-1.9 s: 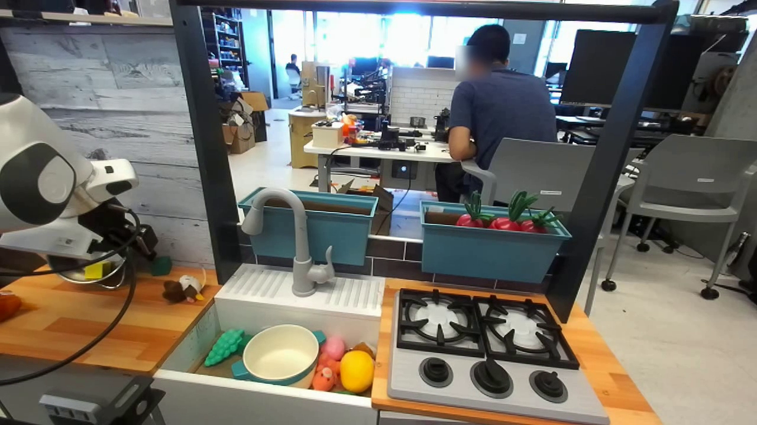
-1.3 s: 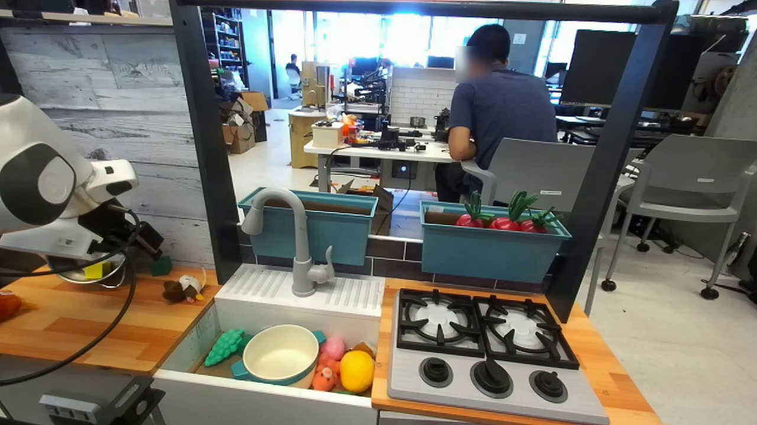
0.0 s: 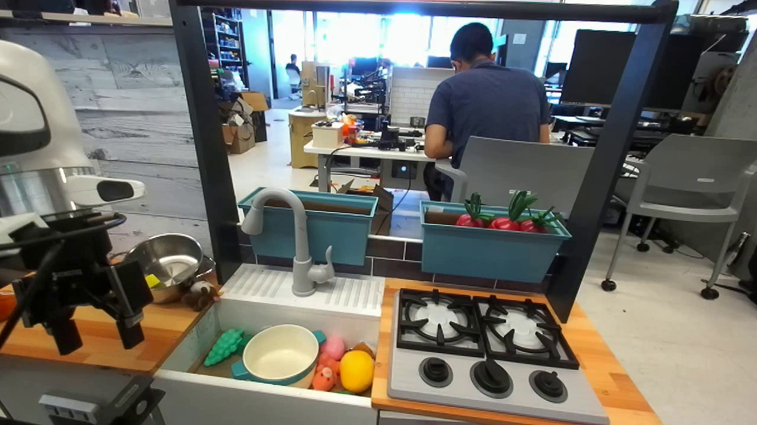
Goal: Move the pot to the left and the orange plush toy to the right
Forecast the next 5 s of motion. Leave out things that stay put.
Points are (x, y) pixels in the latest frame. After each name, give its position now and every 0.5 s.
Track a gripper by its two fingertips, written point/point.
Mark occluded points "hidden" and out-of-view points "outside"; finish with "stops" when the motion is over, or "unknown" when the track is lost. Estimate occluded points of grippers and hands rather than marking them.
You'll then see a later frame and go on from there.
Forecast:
orange plush toy: (6, 306) (6, 306) (6, 306) (6, 306) (6, 306) (6, 306) (6, 306) (6, 306) (12, 302) (33, 293) (86, 282)
gripper: (133, 345)/(75, 352) (76, 352)/outside (98, 288)/(10, 311) (66, 263)/outside (77, 252)/outside (60, 292)/outside (44, 305)/outside (25, 308)/outside (31, 301)/outside (43, 295)/(30, 298) (96, 284)/(87, 286)

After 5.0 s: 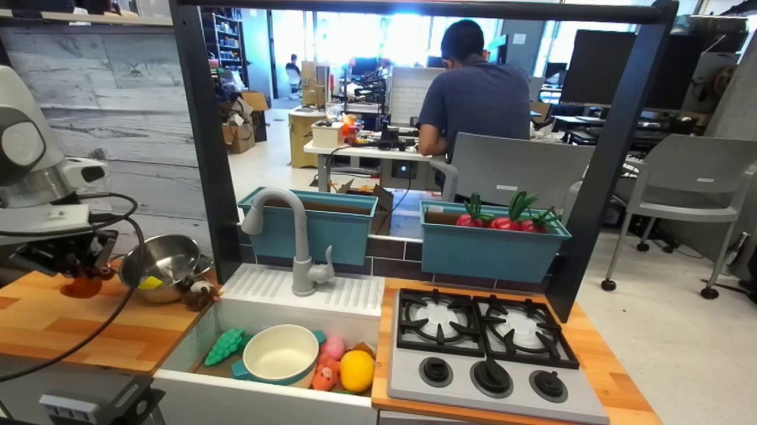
steel pot: (163, 269) (172, 268) (183, 272) (180, 273) (157, 288) (119, 327) stops
orange plush toy: (86, 282) (120, 258) (143, 246) (134, 248) (69, 268) (40, 261) (52, 255) (115, 230) (146, 225) (212, 240) (270, 238)
yellow block: (149, 283) hidden hidden hidden (177, 296) (132, 312) (129, 324) stops
brown and white plush toy: (200, 295) (208, 301) (213, 313) (214, 314) (219, 319) stops
gripper: (96, 284)/(87, 286) (134, 258)/(126, 259) (155, 245)/(148, 246) (152, 247)/(145, 249) (90, 269)/(80, 271) (60, 263)/(48, 266) (68, 261)/(57, 264) (132, 233)/(123, 234) (157, 231)/(149, 231) (224, 244)/(219, 243) (281, 245)/(278, 242)

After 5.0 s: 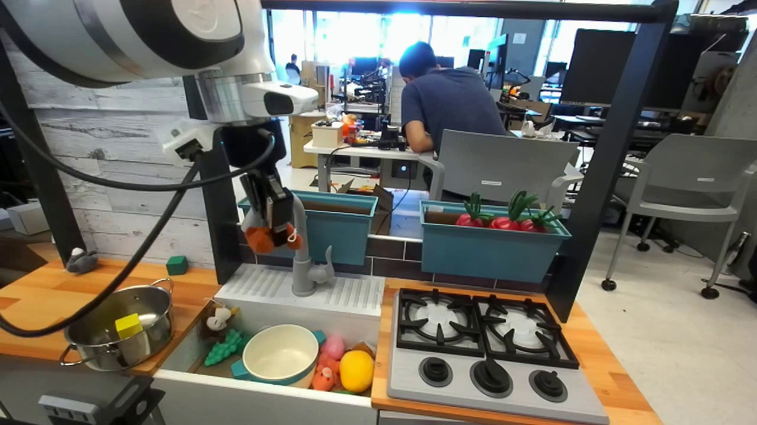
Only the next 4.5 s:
orange plush toy: (270, 238) (353, 227) (379, 234) (399, 242) (395, 256) (387, 270) (386, 294) (352, 292) stops
gripper: (281, 245)/(278, 242) (361, 232)/(359, 228) (408, 258)/(408, 253) (408, 247)/(412, 242) (421, 246)/(425, 242) (392, 276)/(396, 273) (387, 275)/(402, 261) (378, 270)/(401, 248) stops

